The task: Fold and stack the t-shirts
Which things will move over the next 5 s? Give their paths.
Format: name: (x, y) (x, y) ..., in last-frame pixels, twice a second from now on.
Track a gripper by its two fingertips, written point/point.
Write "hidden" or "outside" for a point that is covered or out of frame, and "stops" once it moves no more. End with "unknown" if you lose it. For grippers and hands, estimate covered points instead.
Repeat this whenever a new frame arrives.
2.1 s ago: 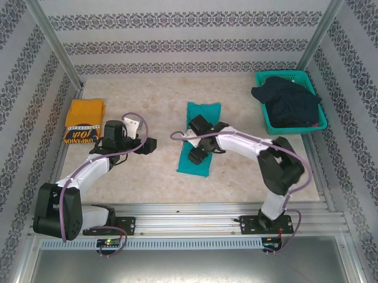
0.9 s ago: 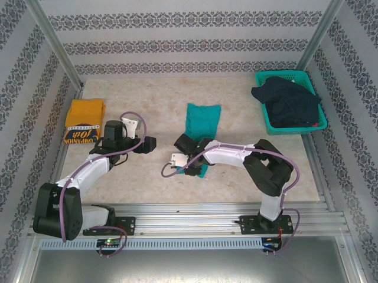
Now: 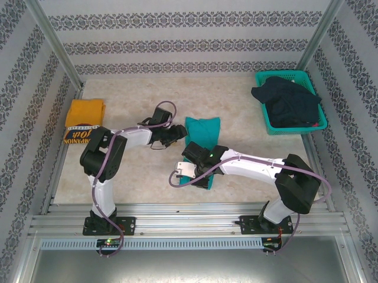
teal t-shirt: (200, 153) (200, 153) (201, 153) (201, 145) (202, 143) (203, 140) (203, 138) stops
robot's left gripper: (176, 140)/(185, 135) (186, 137)/(191, 132) (190, 138)/(190, 138) (189, 140)/(189, 140) (189, 140)/(189, 140) (189, 141)/(189, 141) (189, 141)/(189, 141) (189, 140)/(189, 140) (188, 141)/(189, 140) (175, 147)/(182, 143) (190, 132)/(194, 130)
robot's right gripper: (194, 181)/(194, 181) (195, 183)/(195, 182) (196, 182)/(196, 182) (195, 159)/(195, 159) (202, 136)/(202, 135) (202, 126)/(203, 126) (204, 122)/(204, 122) (204, 124)/(204, 124) (202, 122)/(208, 112) (209, 115)/(222, 112) (212, 131)/(214, 131)

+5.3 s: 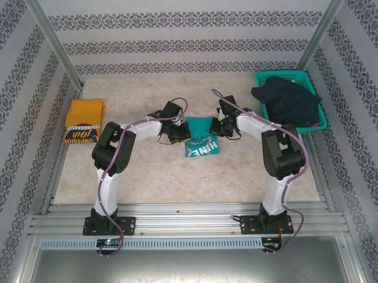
teal t-shirt: (202, 137) (200, 137) (198, 138) (196, 138) (195, 137) (194, 137) (171, 136) (148, 136) (121, 129) (98, 118) (90, 113)
robot's left gripper: (189, 138)/(189, 138) (183, 141)/(189, 138) (176, 140)/(188, 135) (179, 144)/(188, 139) (184, 141)/(189, 138) (186, 140)/(187, 140) (167, 136)/(167, 136) (144, 130)/(144, 130) (114, 124)/(114, 124) (91, 112)/(91, 112) (86, 110)/(86, 110)
robot's right gripper: (212, 133)/(213, 133) (209, 133)/(218, 136) (205, 133)/(215, 137) (204, 137)/(206, 138) (202, 138)/(203, 138) (197, 135)/(209, 140) (182, 142)/(196, 136) (167, 147)/(179, 133) (166, 147)/(178, 133) (163, 150)/(175, 135) (161, 152)/(173, 138)

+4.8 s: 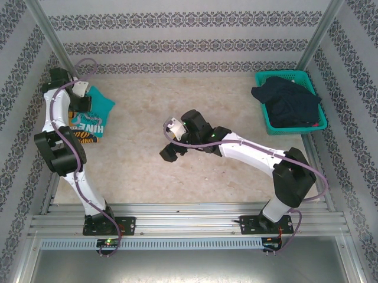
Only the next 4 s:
teal t-shirt: (92, 113) (88, 114) (87, 115) (87, 117) (85, 118) stops
robot's left gripper: (87, 109)/(88, 109) (80, 110)/(81, 110) (79, 114)/(81, 114) (62, 117)/(82, 116) (88, 115)/(109, 112) (105, 138)/(126, 136) (107, 140)/(127, 139) (110, 135)/(129, 134) (111, 132)/(131, 132)
robot's right gripper: (161, 153)/(173, 138) (160, 152)/(172, 138) (159, 152)/(171, 138) (159, 151)/(171, 138) (163, 147)/(178, 135) (218, 131)/(239, 128) (253, 130)/(274, 132) (246, 131)/(266, 132) (246, 129)/(266, 130)

